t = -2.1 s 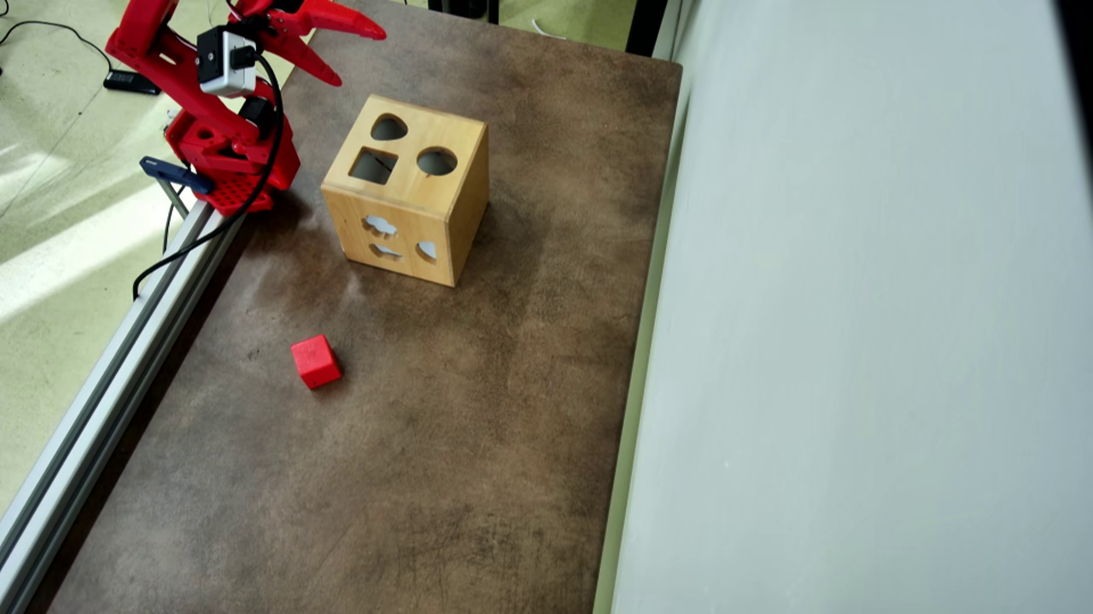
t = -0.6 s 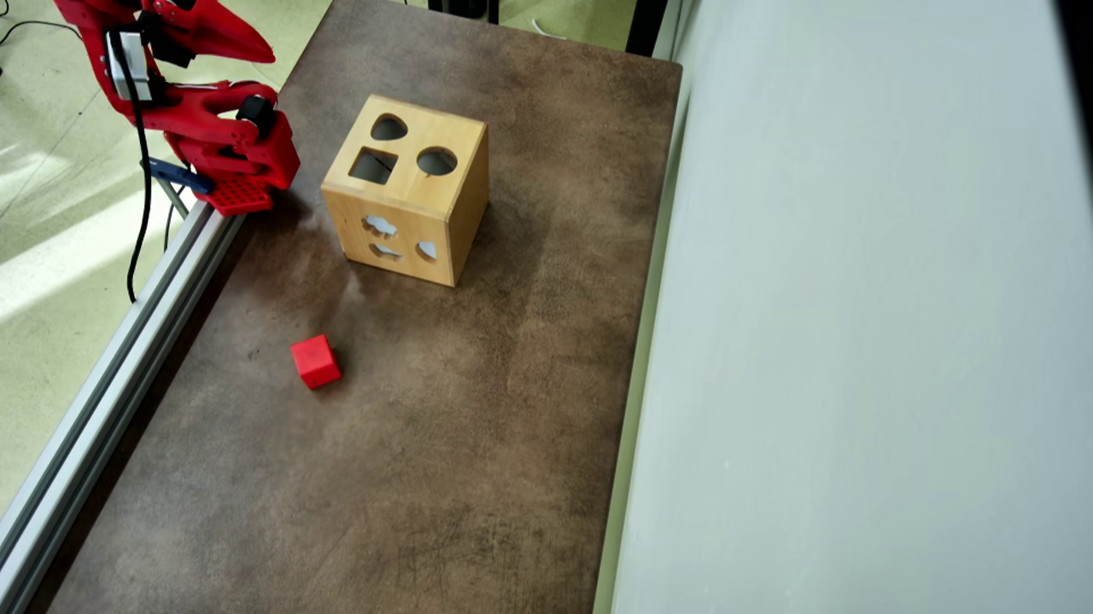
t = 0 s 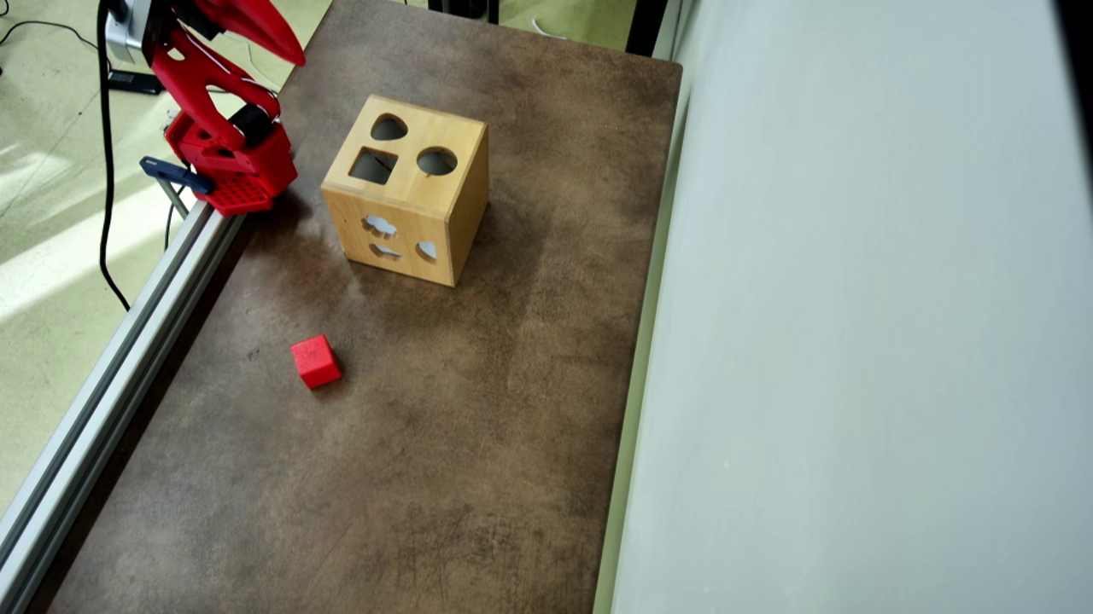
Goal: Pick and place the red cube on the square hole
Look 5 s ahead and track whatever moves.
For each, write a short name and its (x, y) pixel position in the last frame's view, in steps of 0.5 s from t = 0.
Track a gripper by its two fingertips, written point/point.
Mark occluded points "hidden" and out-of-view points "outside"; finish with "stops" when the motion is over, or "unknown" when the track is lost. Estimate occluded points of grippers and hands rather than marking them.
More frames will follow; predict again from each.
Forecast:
gripper: (316, 79)/(316, 79) (299, 180)/(299, 180) (298, 188)/(298, 188) (304, 203)/(304, 203) (306, 211)/(309, 218) (307, 212)/(313, 233) (307, 212)/(314, 233) (306, 211)/(314, 235) (300, 227)/(283, 270) (310, 255)/(260, 289) (327, 313)/(274, 342)

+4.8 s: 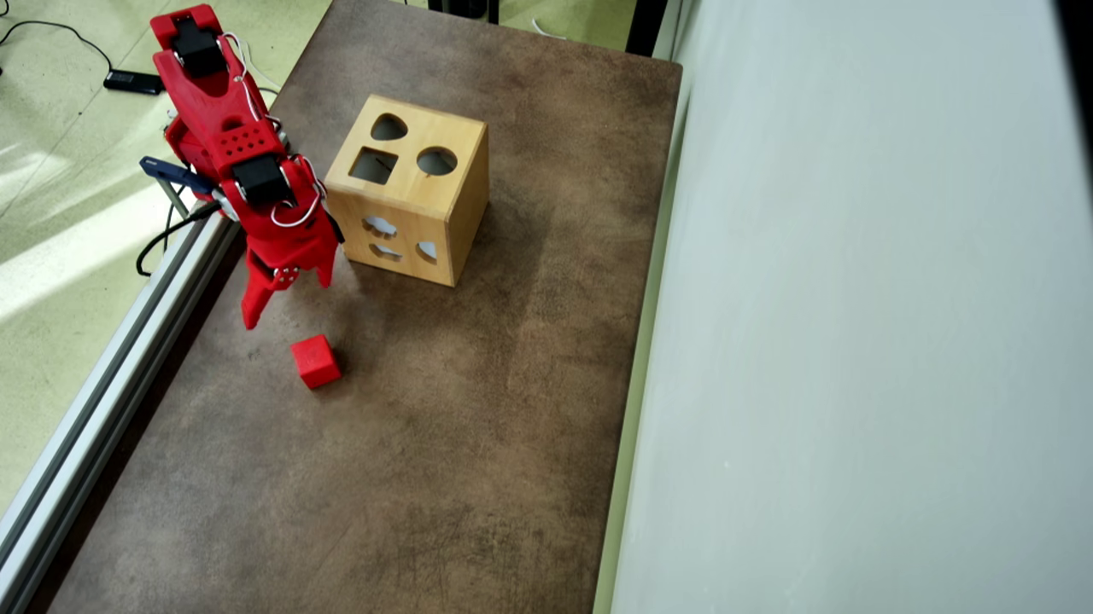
red cube: (316, 362) (316, 362) (316, 362) (316, 362) (323, 359) (331, 355) (331, 355) (322, 338) (311, 317) (331, 254) (351, 191)
gripper: (316, 278)/(264, 309) (328, 319)/(272, 340) (340, 342)/(287, 362) (343, 347)/(289, 367) (344, 350)/(290, 370) (344, 350)/(323, 361) (344, 350)/(324, 361) (345, 353)/(322, 364) (332, 325)/(306, 337) (352, 224)/(329, 239) (365, 177)/(348, 194)

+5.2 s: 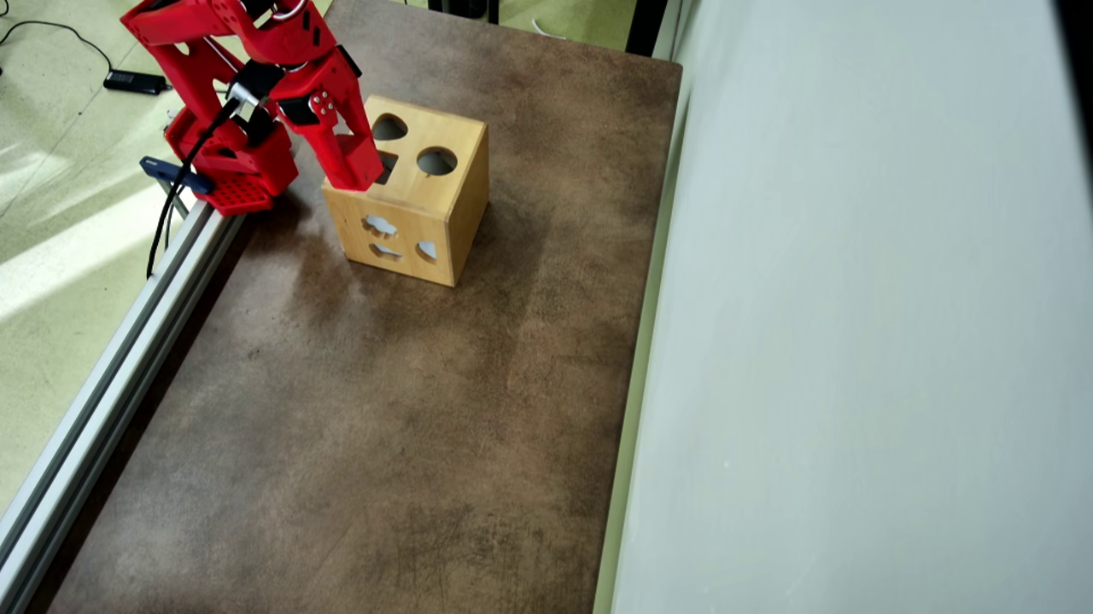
red cube: (359, 165) (366, 154) (360, 162) (362, 161) (367, 157) (370, 149) (374, 142) (373, 144) (372, 148) (372, 153) (372, 159)
gripper: (372, 165)/(357, 182) (381, 143)/(371, 161) (371, 156)/(362, 174) (379, 154)/(370, 172) (380, 153)/(371, 171) (384, 138)/(375, 156) (386, 135)/(377, 153) (384, 138)/(375, 156) (384, 142)/(376, 160) stops

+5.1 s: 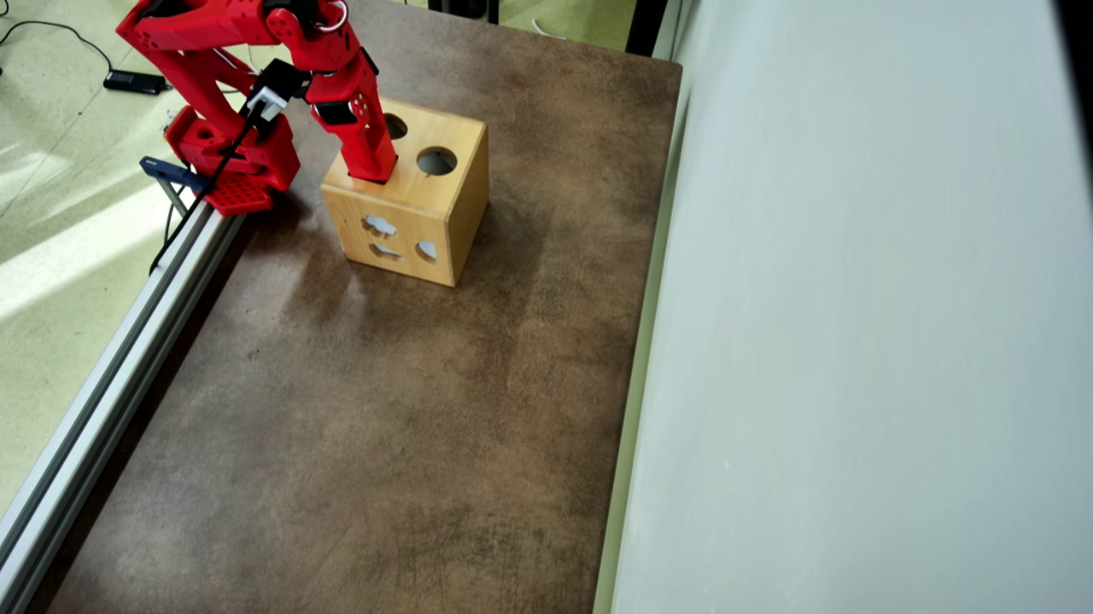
gripper: (383, 150)/(374, 168) (382, 151)/(372, 168) (380, 150)/(368, 167) (377, 151)/(366, 169) (377, 152)/(365, 169) (377, 152)/(365, 169) (376, 152)/(365, 169) (371, 151)/(360, 168) (366, 150)/(353, 170) (363, 151)/(340, 184) (363, 151)/(340, 184)

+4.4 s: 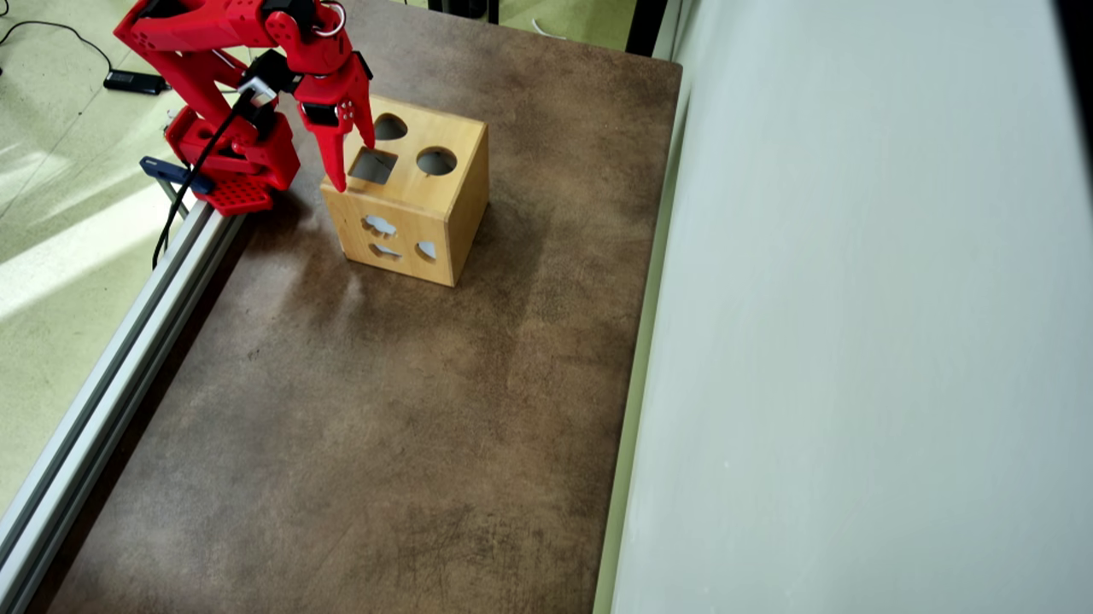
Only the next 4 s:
gripper: (363, 151)/(340, 184) (363, 151)/(340, 184) (372, 144)/(349, 178) (378, 126)/(358, 161) (376, 116)/(356, 153) stops

